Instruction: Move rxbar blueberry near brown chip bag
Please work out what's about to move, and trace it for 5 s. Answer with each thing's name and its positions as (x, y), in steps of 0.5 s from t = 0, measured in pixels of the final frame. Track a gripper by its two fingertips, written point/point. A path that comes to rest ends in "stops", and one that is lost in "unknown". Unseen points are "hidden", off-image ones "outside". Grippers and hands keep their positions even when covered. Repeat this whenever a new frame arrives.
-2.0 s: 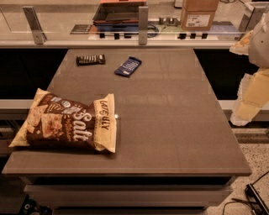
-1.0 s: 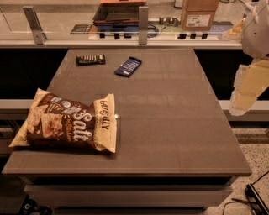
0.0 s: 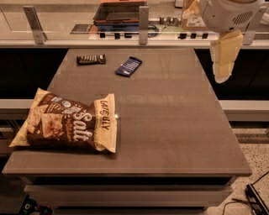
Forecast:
robot gripper with yellow fingers: (183, 16)/(220, 81) (164, 15)/(206, 69) (145, 16)/(190, 60) (135, 18)/(176, 59) (132, 18)/(171, 57) (129, 21)/(169, 55) (126, 27)/(166, 57) (120, 33)/(160, 59) (115, 37)/(154, 61) (115, 40)/(152, 64) (116, 46)/(153, 68)

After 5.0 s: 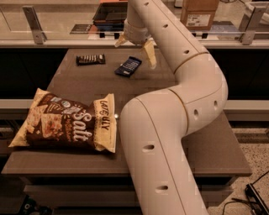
blue rxbar blueberry bar: (128, 67) (128, 67) (128, 67) (128, 67) (128, 67) (128, 67) (128, 67) (129, 67) (133, 68) stops
robot gripper with yellow fingers: (116, 46)/(153, 68) (116, 49)/(153, 70) (114, 52)/(152, 71) (112, 54)/(151, 71) (112, 56)/(150, 72) (112, 59)/(150, 73) (114, 62)/(148, 73) (119, 65)/(147, 73) (125, 67)/(144, 71) (127, 66)/(141, 70) (127, 64)/(139, 68)

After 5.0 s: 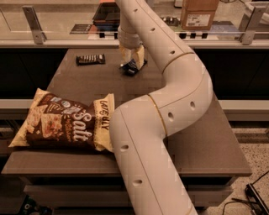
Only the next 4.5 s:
robot gripper with yellow fingers: (127, 64)/(139, 68) (132, 57)/(136, 58) (135, 52)/(137, 52) (137, 54)/(138, 54) (138, 61)/(140, 61) (138, 63)/(140, 63) (139, 65)/(140, 65) (136, 60)/(146, 66) (127, 42)/(161, 65) (129, 29)/(172, 58)

